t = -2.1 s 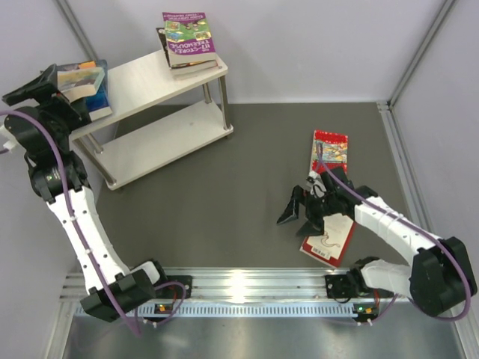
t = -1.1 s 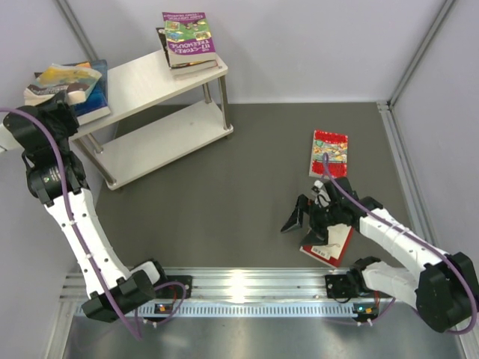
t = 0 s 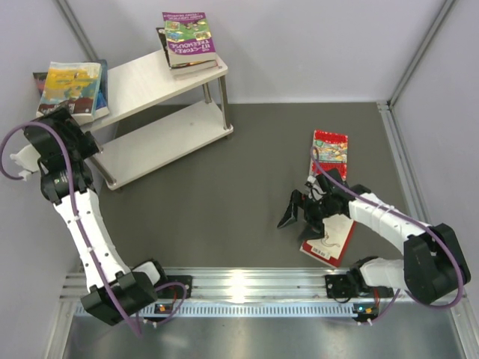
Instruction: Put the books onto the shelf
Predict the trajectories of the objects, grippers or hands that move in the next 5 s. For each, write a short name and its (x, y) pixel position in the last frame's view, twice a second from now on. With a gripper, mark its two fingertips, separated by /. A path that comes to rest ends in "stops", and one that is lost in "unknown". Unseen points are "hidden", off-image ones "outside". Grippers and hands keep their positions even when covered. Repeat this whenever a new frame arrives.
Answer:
red book with colourful picture: (329, 155) (329, 155) (329, 155) (329, 155) (329, 155) (328, 153) (324, 150) (311, 149) (302, 163) (296, 189) (238, 173)
robot's left gripper: (86, 132)/(65, 105) (86, 124)/(64, 96) (91, 114)/(79, 93) (121, 95)/(119, 67) (225, 119)/(242, 101) (236, 166)/(258, 154) (261, 166)/(281, 156) (292, 142)/(306, 130) (287, 157)/(290, 154) (284, 183)/(288, 180) (221, 171)/(223, 168)
robot's right gripper: (278, 227)/(297, 239) (278, 227)/(297, 238) (280, 206)/(299, 216) (323, 146)/(343, 161) (342, 156)/(362, 172) (330, 163)/(346, 179) (325, 146)/(341, 161) (306, 142)/(324, 153) (303, 164)/(312, 170) (295, 180)/(315, 193) (297, 184)/(316, 197)

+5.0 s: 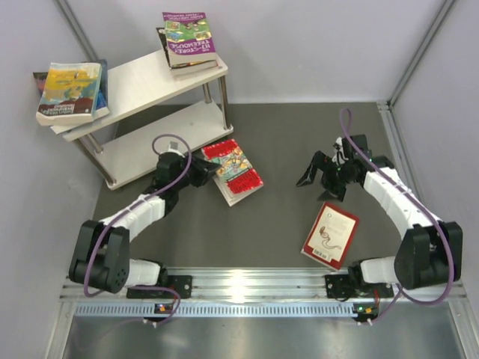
red book with colourful picture: (233, 171) (223, 156) (214, 141) (205, 126) (202, 123) stops
cream book with red border: (330, 236) (330, 236) (330, 236) (330, 236) (330, 236) (330, 236) (330, 236) (330, 236) (328, 236) (313, 228) (304, 225)
robot's left gripper: (219, 169)/(221, 166) (200, 151)/(202, 148) (192, 146)/(194, 143) (192, 123)/(193, 120) (187, 121)/(188, 117) (183, 128)/(187, 109) (178, 147)/(183, 127) (208, 177)/(221, 163) (261, 210)/(282, 203) (283, 224)/(303, 218) (299, 229)/(302, 228)
robot's right gripper: (297, 186)/(317, 198) (303, 208)/(323, 220) (306, 214)/(327, 225) (309, 223)/(331, 234) (308, 223)/(331, 235) (308, 222)/(331, 234) (311, 218)/(334, 229) (335, 228)/(360, 243) (329, 233)/(349, 251) (305, 231)/(319, 243) (305, 230)/(319, 241)

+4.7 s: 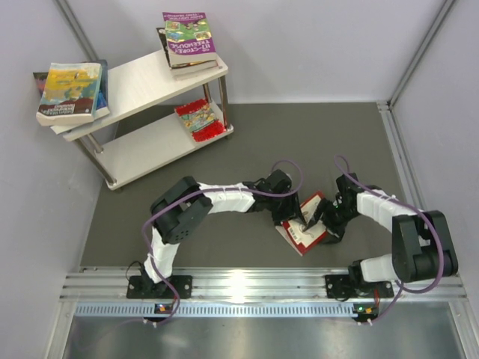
cream book with red border: (306, 224) (302, 226) (232, 166) (200, 146) (201, 131) (202, 117) (205, 114) (209, 125) (209, 130) stops
robot's left gripper: (295, 227)/(306, 224) (292, 230)/(295, 229) (232, 181)/(234, 180) (198, 157)/(200, 154) (197, 128)/(198, 126) (202, 125)/(203, 123) (198, 118)/(203, 100) (195, 133)/(201, 112) (181, 143)/(189, 120) (168, 156)/(176, 132) (161, 188)/(172, 164)
robot's right gripper: (304, 230)/(318, 242) (305, 220)/(324, 234) (309, 201)/(331, 216) (309, 205)/(330, 220) (309, 213)/(330, 228) (308, 216)/(330, 231) (308, 217)/(330, 232) (306, 214)/(328, 229) (300, 210)/(320, 224) (255, 172)/(256, 173) (217, 161)/(217, 161)

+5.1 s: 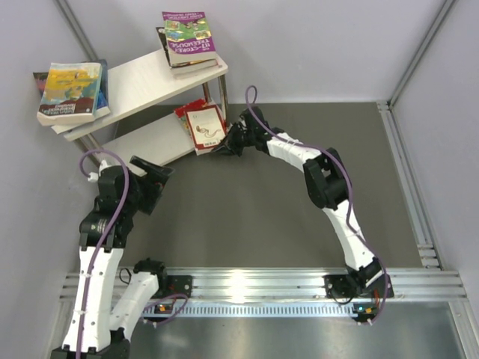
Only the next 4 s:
cream book with red border: (207, 129) (202, 119) stops
robot's left gripper: (160, 193)/(171, 170) (156, 198)/(169, 175) (153, 202)/(169, 180) (143, 195)/(164, 177) (149, 195)/(173, 187) (154, 181)/(177, 177) (157, 176)/(180, 173) stops
robot's right gripper: (211, 153)/(211, 153) (208, 143)/(208, 144) (235, 151)/(238, 153) (284, 174)/(299, 174) (315, 184)/(339, 186) (319, 190)/(346, 190) (320, 192)/(347, 190) (331, 177)/(357, 176) (332, 169)/(357, 168)

